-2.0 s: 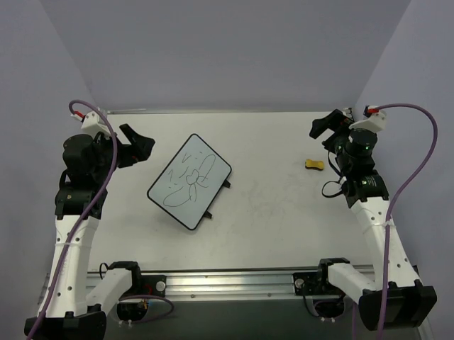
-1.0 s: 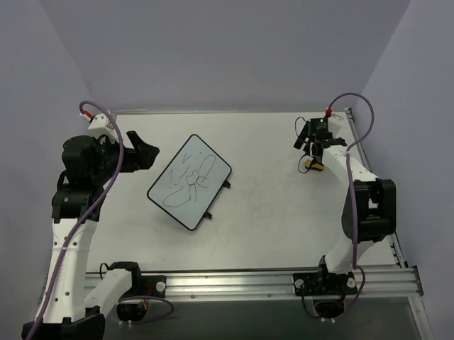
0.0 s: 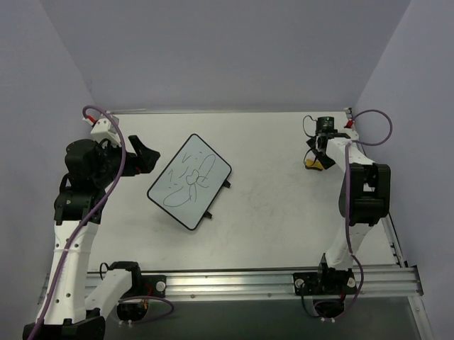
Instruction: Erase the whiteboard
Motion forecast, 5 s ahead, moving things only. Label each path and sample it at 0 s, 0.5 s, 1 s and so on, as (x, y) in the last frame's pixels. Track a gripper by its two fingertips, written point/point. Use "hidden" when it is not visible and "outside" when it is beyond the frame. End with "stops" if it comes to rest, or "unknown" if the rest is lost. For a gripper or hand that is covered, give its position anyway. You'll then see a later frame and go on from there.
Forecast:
robot's right gripper: (314, 149)/(324, 163) (315, 153)/(320, 163) (313, 162)/(317, 171) (312, 160)/(315, 169) (311, 159)/(315, 168) (312, 155)/(316, 164) (313, 157)/(316, 165) (313, 157)/(317, 167) (313, 158)/(317, 168) (312, 155)/(315, 165) (313, 158)/(315, 164)

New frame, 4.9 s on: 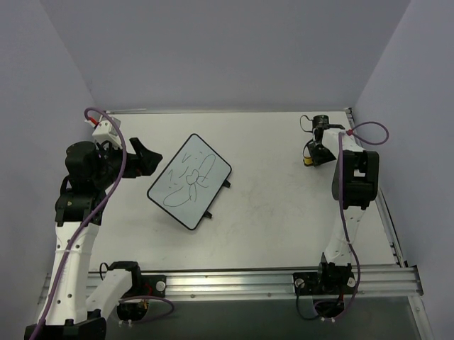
yellow bone-shaped eraser: (312, 161) (309, 159) (288, 153) (247, 144) (220, 147) (206, 153) (203, 151) (202, 151) (201, 151) (197, 155) (186, 160)
robot's left gripper: (139, 156)/(161, 155) (140, 155)/(161, 154) (146, 164)/(164, 156) (146, 161)/(163, 151) (152, 153)/(165, 148) (162, 154)/(171, 152) (167, 158)/(174, 157) (170, 158)/(175, 158) (173, 159)/(177, 159) stops
robot's right gripper: (313, 158)/(315, 164) (312, 157)/(314, 161) (288, 147)/(291, 150) (246, 141)/(250, 143) (214, 144)/(218, 145) (202, 152)/(206, 152) (197, 149)/(202, 149) (195, 148)/(200, 147) (196, 149)/(201, 149) (193, 153)/(197, 153) (181, 159)/(185, 159)

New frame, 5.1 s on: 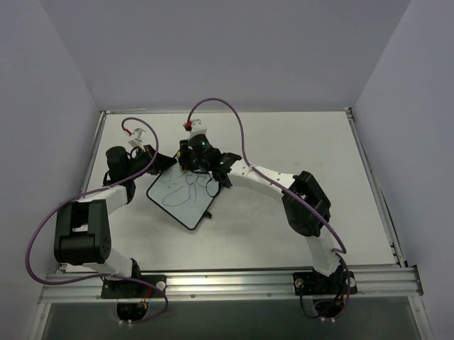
yellow bone-shaped eraser: (182, 161) (198, 158) (214, 156) (191, 167) (195, 166) (211, 160) (218, 162) (220, 163) (218, 158) (217, 158) (220, 162)
robot's right gripper: (179, 161)/(183, 160) (195, 156)/(199, 155) (209, 155)/(214, 154) (185, 166)/(190, 165) (192, 164)/(196, 164) (208, 159)/(212, 159) (215, 162)/(219, 163) (217, 163)/(221, 163) (213, 156)/(217, 156) (214, 157)/(218, 158) (219, 163)/(223, 163)

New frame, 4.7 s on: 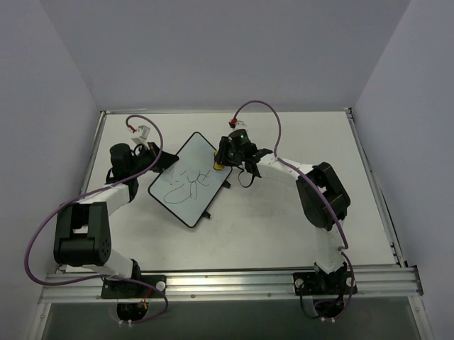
yellow bone-shaped eraser: (219, 160) (221, 163) (206, 174) (198, 182) (215, 184) (203, 188) (189, 197) (193, 188) (197, 176) (175, 180) (199, 166)
robot's right gripper: (215, 160)/(219, 160) (220, 163)/(224, 164) (204, 171)/(208, 171) (191, 180)/(196, 180) (216, 184)/(220, 184) (201, 186)/(205, 186) (182, 199)/(187, 198) (205, 180)/(210, 179) (190, 172)/(195, 172) (172, 180)/(177, 179) (202, 162)/(206, 162)

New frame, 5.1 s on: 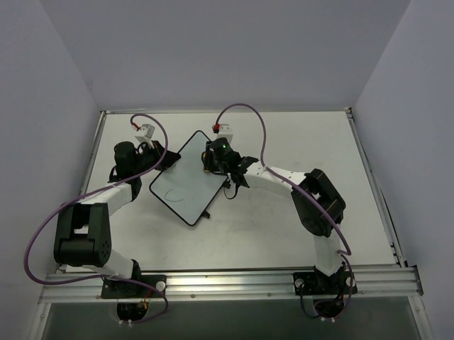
yellow bone-shaped eraser: (208, 162) (206, 164) (206, 164) (206, 164) (205, 164) (201, 165) (182, 168) (173, 174) (184, 169) (180, 175) (166, 194)
robot's right gripper: (204, 161)/(208, 161) (203, 162)/(207, 162) (202, 163)/(207, 162) (202, 163)/(207, 162) (202, 163)/(207, 162) (198, 164)/(202, 163) (178, 168)/(183, 167) (168, 175)/(172, 173) (187, 164)/(192, 164) (177, 173)/(181, 171) (162, 194)/(166, 192)

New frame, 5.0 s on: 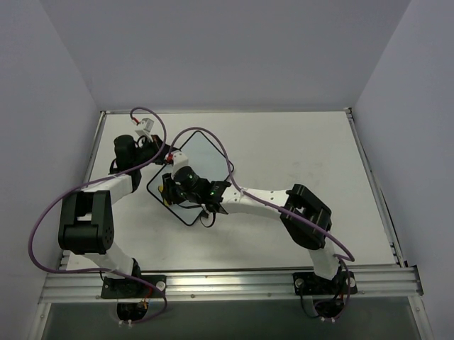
yellow bone-shaped eraser: (165, 195) (187, 194) (182, 192) (166, 197) (165, 196) (165, 197) (172, 205) (180, 204) (187, 199) (201, 189) (206, 187)
robot's right gripper: (162, 194)/(166, 193) (185, 193)/(189, 191) (185, 190)/(189, 189) (163, 197)/(167, 195) (162, 197)/(166, 194) (162, 198)/(167, 195) (170, 206)/(174, 203) (177, 211)/(181, 208) (184, 202)/(188, 200) (200, 189)/(204, 188) (203, 187)/(208, 186)

